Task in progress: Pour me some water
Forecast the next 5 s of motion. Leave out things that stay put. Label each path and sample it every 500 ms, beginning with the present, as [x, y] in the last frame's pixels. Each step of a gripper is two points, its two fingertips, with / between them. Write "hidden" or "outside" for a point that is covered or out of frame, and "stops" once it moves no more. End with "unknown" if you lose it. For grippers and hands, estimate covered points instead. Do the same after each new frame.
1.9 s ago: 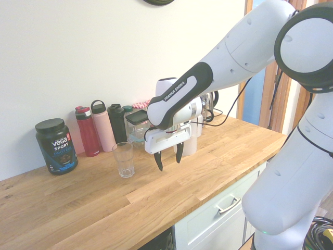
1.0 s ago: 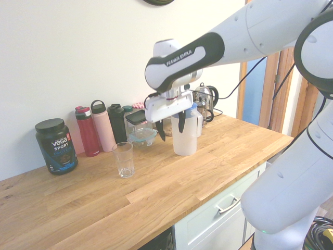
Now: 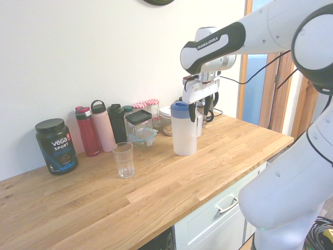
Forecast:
translucent pitcher with blue lid: [185, 129] [185, 129] [185, 129] [184, 129] [178, 128] [170, 127] [162, 126] [159, 128] [156, 130] [157, 132] [154, 133]
robot gripper: [193, 122]/[206, 115] [189, 127]/[202, 120] [193, 128]/[201, 122] [193, 127]/[199, 123] [189, 125]/[193, 121] [183, 121]/[185, 118] [177, 118]/[177, 114] [172, 118]/[172, 114] [167, 118]/[168, 114] [164, 119]/[165, 116] [161, 119]/[161, 116]

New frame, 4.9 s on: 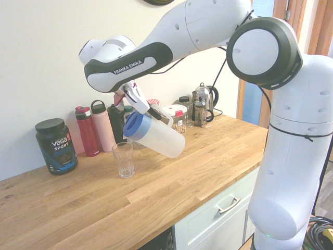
translucent pitcher with blue lid: [155, 133] [154, 134] [152, 133] [149, 129] [155, 126] [162, 123] [172, 126] [191, 119] [195, 124] [197, 128] [198, 130]
robot gripper: [161, 119]/[161, 116] [160, 120]/[160, 116] [158, 120]/[158, 117] [157, 117]/[157, 113] [166, 115]/[167, 111] [175, 114]/[177, 111] [182, 120]/[186, 117] [198, 116]/[206, 113] [200, 122]/[210, 120] [201, 126]/[210, 123] [202, 128]/[211, 124]

